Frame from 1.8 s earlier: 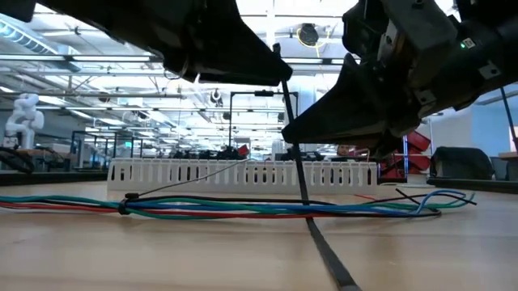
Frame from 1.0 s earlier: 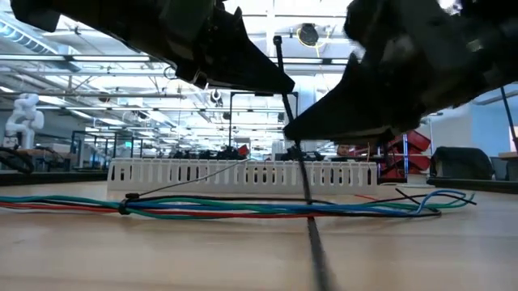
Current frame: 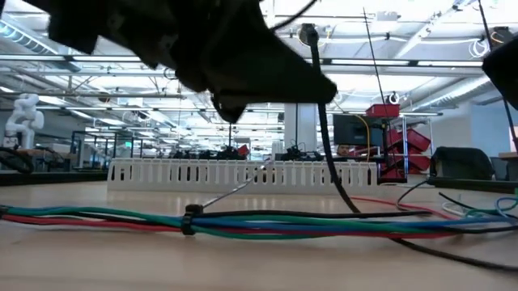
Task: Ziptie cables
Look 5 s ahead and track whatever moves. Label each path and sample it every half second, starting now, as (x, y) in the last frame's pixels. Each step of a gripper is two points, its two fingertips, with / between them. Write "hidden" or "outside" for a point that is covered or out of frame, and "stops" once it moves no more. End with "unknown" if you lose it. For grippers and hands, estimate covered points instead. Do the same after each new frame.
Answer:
black zip tie: (356, 202) (365, 194) (370, 187) (359, 186) (359, 186) (358, 185) (357, 185) (361, 176) (372, 154) (372, 137) (328, 138)
multicolored cable bundle: (267, 224) (265, 231) (262, 238) (259, 243) (259, 244) (258, 243) (258, 242) (257, 241) (256, 239) (255, 234) (253, 224)
black zip tie: (212, 201) (211, 211) (209, 219) (204, 221) (202, 221) (200, 220) (199, 220) (194, 220) (186, 222) (175, 222) (156, 217)
robot's left gripper: (330, 95)/(330, 95) (344, 106)/(344, 106) (340, 86)/(340, 86) (345, 83)/(345, 83) (348, 83)/(348, 83) (348, 83)/(348, 83) (348, 83)/(348, 83) (325, 117)/(325, 117) (325, 106)/(325, 106) (329, 81)/(329, 81) (300, 102)/(300, 102)
robot's right gripper: outside outside outside outside outside outside outside outside outside (395, 45)/(395, 45) (320, 95)/(320, 95)

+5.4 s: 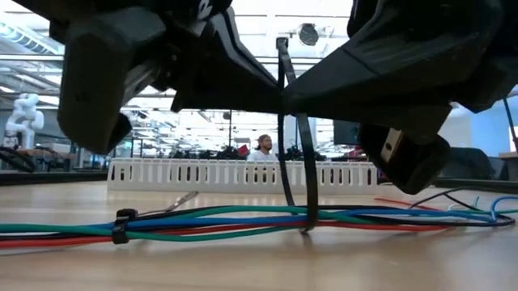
black zip tie: (298, 139) (292, 141) (287, 142) (287, 142) (270, 141) (257, 134) (246, 132) (236, 127) (230, 134) (228, 116) (222, 111)
multicolored cable bundle: (251, 221) (251, 220) (251, 219) (251, 220) (251, 214) (249, 204) (249, 200) (248, 197) (247, 194) (246, 188) (243, 178)
black zip tie: (144, 216) (143, 216) (141, 214) (140, 215) (135, 213) (131, 207) (125, 204) (117, 202) (114, 199) (121, 192) (121, 181)
robot's left gripper: (291, 105)/(291, 105) (287, 109)/(287, 109) (279, 114)/(279, 114) (280, 112)/(280, 112) (273, 114)/(273, 114) (257, 114)/(257, 114) (256, 113)/(256, 113) (244, 109)/(244, 109) (233, 120)/(233, 120) (231, 102)/(231, 102) (227, 88)/(227, 88)
robot's right gripper: (288, 100)/(288, 100) (276, 103)/(276, 103) (283, 98)/(283, 98) (281, 112)/(281, 112) (256, 95)/(256, 95) (249, 86)/(249, 86) (234, 83)/(234, 83) (229, 90)/(229, 90) (222, 82)/(222, 82) (224, 93)/(224, 93) (217, 82)/(217, 82)

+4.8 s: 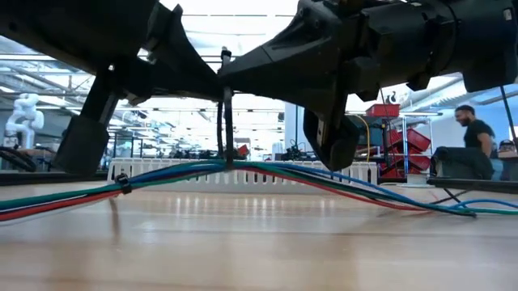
black zip tie: (226, 108) (215, 115) (221, 130) (221, 130) (223, 129) (226, 130) (228, 132) (231, 134) (227, 133) stops
multicolored cable bundle: (244, 179) (241, 175) (243, 187) (243, 191) (243, 194) (244, 196) (245, 196) (247, 198) (245, 205) (243, 210) (243, 210)
black zip tie: (122, 183) (119, 179) (123, 192) (122, 198) (121, 203) (121, 205) (123, 205) (127, 207) (117, 212) (108, 216) (108, 216)
robot's left gripper: (230, 96)/(230, 96) (225, 106)/(225, 106) (231, 114)/(231, 114) (229, 115)/(229, 115) (231, 114)/(231, 114) (235, 114)/(235, 114) (237, 114)/(237, 114) (240, 118)/(240, 118) (240, 133)/(240, 133) (239, 145)/(239, 145) (240, 144)/(240, 144)
robot's right gripper: (219, 80)/(219, 80) (210, 76)/(210, 76) (215, 102)/(215, 102) (215, 104)/(215, 104) (243, 107)/(249, 134) (230, 58)/(234, 82) (221, 75)/(224, 89) (219, 82)/(219, 82) (222, 74)/(222, 74) (239, 65)/(240, 67) (231, 35)/(236, 69)

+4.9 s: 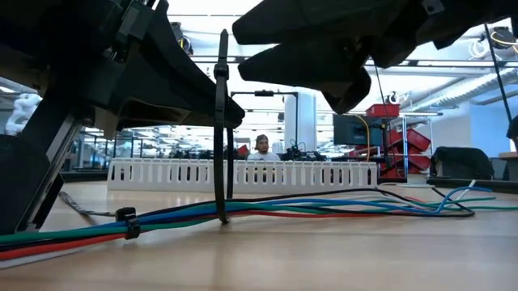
black zip tie: (223, 133) (223, 133) (224, 133) (225, 125) (234, 134) (233, 145) (250, 149) (245, 143) (241, 137) (249, 137) (246, 115)
multicolored cable bundle: (243, 210) (243, 210) (243, 210) (243, 206) (244, 212) (241, 209) (243, 208) (243, 204) (243, 201) (243, 202) (234, 184)
black zip tie: (108, 216) (108, 216) (109, 216) (109, 214) (110, 219) (100, 216) (97, 213) (96, 211) (96, 209) (94, 209) (79, 195)
robot's left gripper: (240, 144)/(240, 144) (240, 144)/(240, 144) (243, 145)/(243, 145) (243, 145)/(243, 145) (243, 134)/(243, 139) (184, 90)/(191, 91) (233, 79)/(246, 74) (249, 92)/(263, 86) (254, 95)/(268, 89) (262, 96)/(264, 95) (252, 125)/(255, 124)
robot's right gripper: (236, 37)/(240, 71) (219, 49)/(222, 79) (215, 55)/(216, 65) (221, 57)/(221, 57) (227, 58)/(227, 58) (240, 74)/(240, 74) (255, 86)/(255, 86) (249, 83)/(249, 83) (241, 68)/(241, 68) (242, 69)/(242, 69) (240, 49)/(240, 49)

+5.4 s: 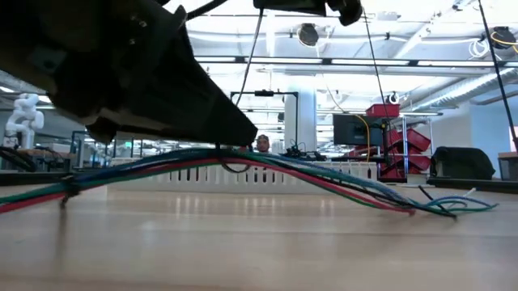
black zip tie: (242, 95) (253, 124) (262, 136) (262, 154) (254, 141) (255, 128) (244, 118) (238, 105) (236, 104) (242, 94) (244, 99)
multicolored cable bundle: (227, 168) (225, 209) (235, 203) (243, 199) (244, 201) (244, 202) (244, 204) (242, 202) (238, 207) (241, 197) (243, 199)
black zip tie: (65, 184) (31, 207) (39, 208) (73, 205) (75, 206) (76, 206) (76, 207) (69, 206) (57, 208) (43, 206) (46, 207)
robot's left gripper: (244, 139)/(246, 138) (215, 201)/(217, 201) (242, 174)/(244, 173) (249, 177)/(251, 177) (247, 179)/(249, 179) (246, 181)/(249, 181) (246, 190)/(248, 190) (232, 196)/(234, 196) (225, 191)/(229, 190) (240, 134)/(255, 127) (242, 146)/(255, 136)
robot's right gripper: (254, 3)/(254, 3) (261, 41)/(261, 41) (288, 47)/(294, 70) (257, 120)/(274, 147) (256, 114)/(274, 130) (232, 132)/(248, 144) (229, 136)/(229, 136) (227, 116)/(227, 116) (228, 104)/(228, 104) (235, 106)/(235, 106) (239, 98)/(239, 98)

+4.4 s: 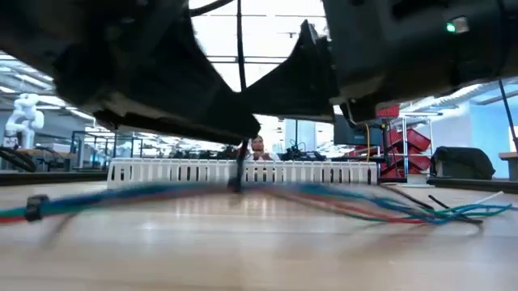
black zip tie: (242, 94) (243, 98) (245, 103) (234, 97) (234, 96) (240, 109) (253, 162) (208, 139) (208, 130) (207, 121) (205, 148)
multicolored cable bundle: (241, 196) (243, 199) (244, 202) (241, 191) (243, 192) (250, 208) (243, 235) (247, 230) (247, 235) (247, 240) (245, 242)
black zip tie: (42, 205) (46, 207) (49, 209) (46, 204) (53, 205) (59, 211) (34, 209) (69, 204) (63, 206) (57, 208) (55, 207)
robot's left gripper: (238, 135)/(252, 129) (242, 144)/(255, 136) (216, 173)/(228, 167) (242, 168)/(256, 160) (241, 171)/(243, 170) (251, 209)/(254, 208) (214, 232)/(222, 231) (224, 118)/(242, 88) (83, 76)/(64, 16) (42, 108)/(24, 66) (61, 93)/(50, 48)
robot's right gripper: (234, 103)/(234, 103) (238, 101)/(238, 101) (236, 91)/(236, 91) (223, 85)/(223, 85) (224, 74)/(224, 74) (229, 78)/(229, 78) (251, 126)/(252, 126) (300, 47)/(315, 41) outside (193, 85)/(193, 85) (163, 218)/(163, 218)

